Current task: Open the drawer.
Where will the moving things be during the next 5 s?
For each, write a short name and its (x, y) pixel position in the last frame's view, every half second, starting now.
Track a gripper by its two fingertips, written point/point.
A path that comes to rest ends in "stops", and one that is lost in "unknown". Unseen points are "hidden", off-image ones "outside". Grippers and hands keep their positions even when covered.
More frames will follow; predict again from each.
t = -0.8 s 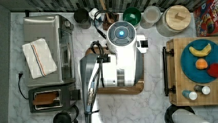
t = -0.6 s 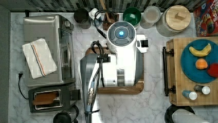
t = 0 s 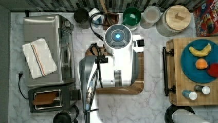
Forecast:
wooden drawer with black handle: (187, 72) (187, 72) (187, 72) (187, 72) (187, 72) (187, 72) (187, 72) (187, 72) (187, 72) (185, 72) (178, 72)
gripper: (127, 58)/(113, 49) (131, 64)/(115, 61) (141, 62)/(125, 61) (156, 62)/(139, 63) (172, 65)/(155, 66) (180, 66)/(163, 67) (178, 62)/(161, 63) (172, 64)/(157, 65) (170, 67)/(156, 69) (169, 68)/(155, 69) (169, 68)/(154, 67)

